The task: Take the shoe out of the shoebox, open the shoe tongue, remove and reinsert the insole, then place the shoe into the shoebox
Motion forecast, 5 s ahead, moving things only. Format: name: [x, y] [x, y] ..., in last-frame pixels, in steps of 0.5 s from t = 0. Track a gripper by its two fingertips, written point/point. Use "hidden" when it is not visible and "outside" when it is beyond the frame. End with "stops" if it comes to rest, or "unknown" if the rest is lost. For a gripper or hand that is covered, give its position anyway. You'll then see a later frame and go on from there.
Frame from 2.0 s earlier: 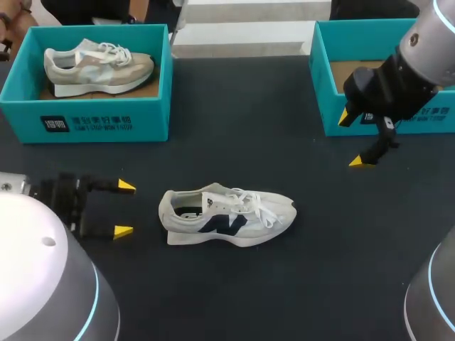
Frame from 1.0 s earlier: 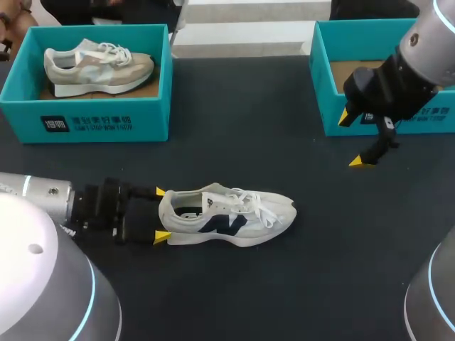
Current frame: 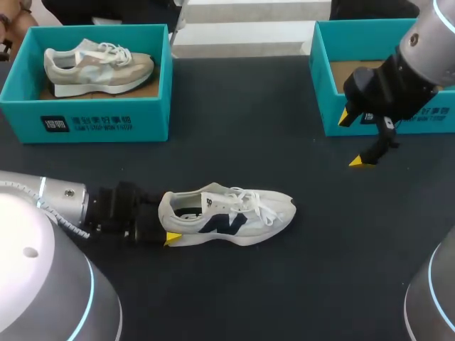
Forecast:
robot's right gripper: [353, 167]/[343, 131] [353, 167]/[343, 131] [350, 167]/[344, 132] [314, 159]/[330, 130] [306, 150]/[339, 134] [264, 152]/[304, 145] [227, 168]/[270, 168] [210, 171]/[252, 168] [201, 188]/[241, 183] [192, 210]/[231, 200] [200, 213]/[235, 200]

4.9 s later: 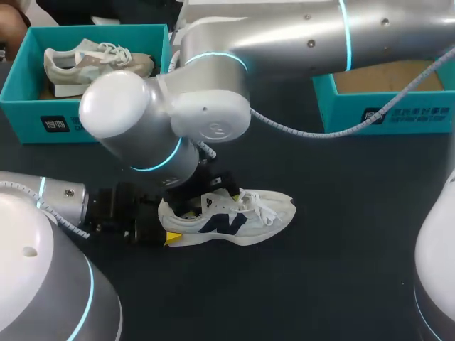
robot's right gripper: [197, 214]/[233, 202] [221, 208]/[242, 197] [249, 195]/[250, 194] [283, 194]/[284, 194] [287, 198]/[307, 191] [249, 166]/[289, 156] [212, 160]/[255, 153] [208, 171]/[240, 151] [221, 180]/[224, 175] [219, 179]/[219, 179] [204, 195]/[204, 195]

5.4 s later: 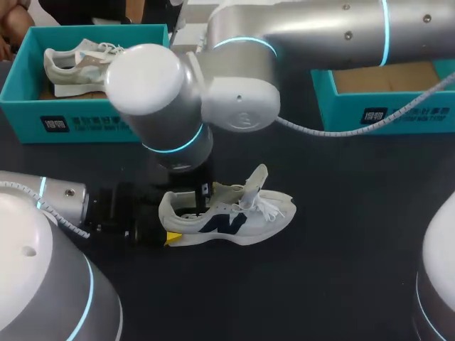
black insole: [226, 220] [226, 220] [226, 220] [226, 218] [226, 218] [227, 213] [221, 209] [215, 204] [211, 202] stops
robot's right gripper: [210, 195]/[210, 195] [209, 212]/[209, 212] [215, 211]/[215, 211] [216, 213]/[216, 206] [211, 221]/[211, 219] [226, 208]/[226, 208] [201, 184]/[201, 184] [196, 198]/[192, 181] [203, 207]/[196, 173] [191, 205]/[191, 174] [195, 197]/[196, 174]

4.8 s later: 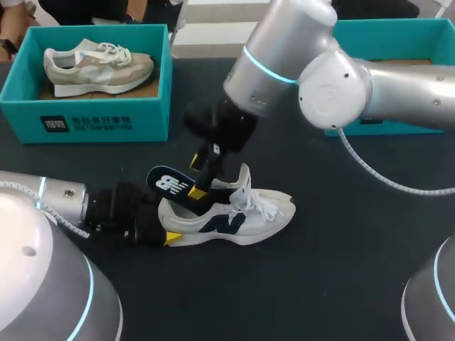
black insole: [211, 202] [211, 202] [211, 202] [211, 202] [211, 201] [210, 200] [210, 200] [209, 197] [199, 179] [190, 161] [182, 145]
robot's right gripper: [193, 199]/[194, 173] [191, 193]/[192, 176] [184, 198]/[185, 186] [178, 205]/[178, 199] [180, 197]/[179, 196] [181, 201]/[178, 191] [176, 199]/[175, 194] [179, 197]/[179, 195] [161, 168]/[161, 167] [151, 145]/[150, 145] [148, 133]/[148, 133]

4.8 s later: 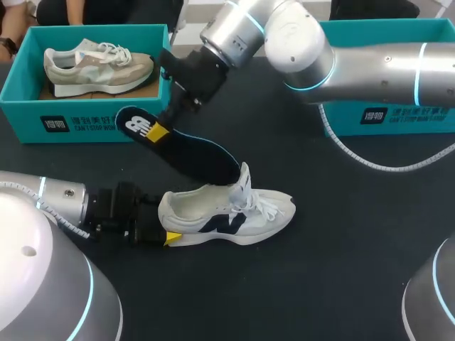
black insole: [184, 150] [180, 137] [186, 116] [195, 100] [203, 88] [212, 83] [224, 78] [236, 82] [234, 97] [228, 113] [230, 122]
robot's right gripper: [150, 142]/[149, 141] [151, 119]/[151, 118] [159, 86]/[160, 86] [167, 64]/[168, 64] [170, 58]/[171, 57] [171, 59]/[172, 59] [195, 35]/[196, 35] [214, 31]/[215, 31] [210, 46]/[211, 46] [210, 59]/[210, 60] [216, 66]/[216, 67]

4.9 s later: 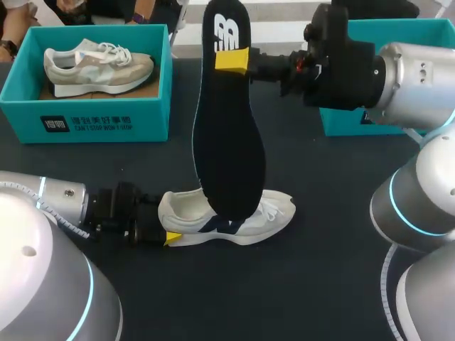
robot's left gripper: [179, 210]/[180, 237] [179, 210]/[180, 237] [178, 210]/[179, 239] [164, 199]/[166, 229] [159, 191]/[160, 221] [157, 186]/[160, 212] [161, 172]/[163, 202] [169, 165]/[167, 195] [173, 163]/[174, 197] [173, 164]/[178, 200] [173, 170]/[177, 205]

